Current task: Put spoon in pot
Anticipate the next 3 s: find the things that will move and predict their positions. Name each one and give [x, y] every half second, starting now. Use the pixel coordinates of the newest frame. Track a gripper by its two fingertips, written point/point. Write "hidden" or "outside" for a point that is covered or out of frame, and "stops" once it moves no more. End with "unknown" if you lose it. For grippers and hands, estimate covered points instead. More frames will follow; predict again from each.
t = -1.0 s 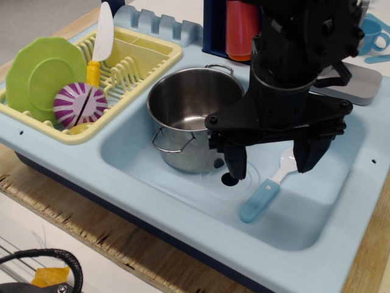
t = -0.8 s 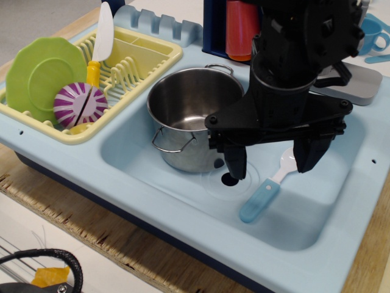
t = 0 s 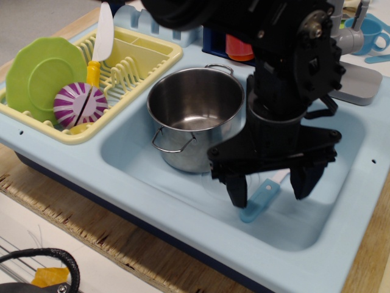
white spoon with blue handle: [269, 186] [269, 192] [271, 201] [279, 209] [269, 196] [238, 127] [202, 74]
black gripper: [240, 207]/[301, 198] [244, 210]/[295, 203] [254, 204]/[292, 200] [263, 206]/[287, 204] [252, 189]/[277, 187] [223, 121]/[247, 122] [188, 71]/[213, 72]

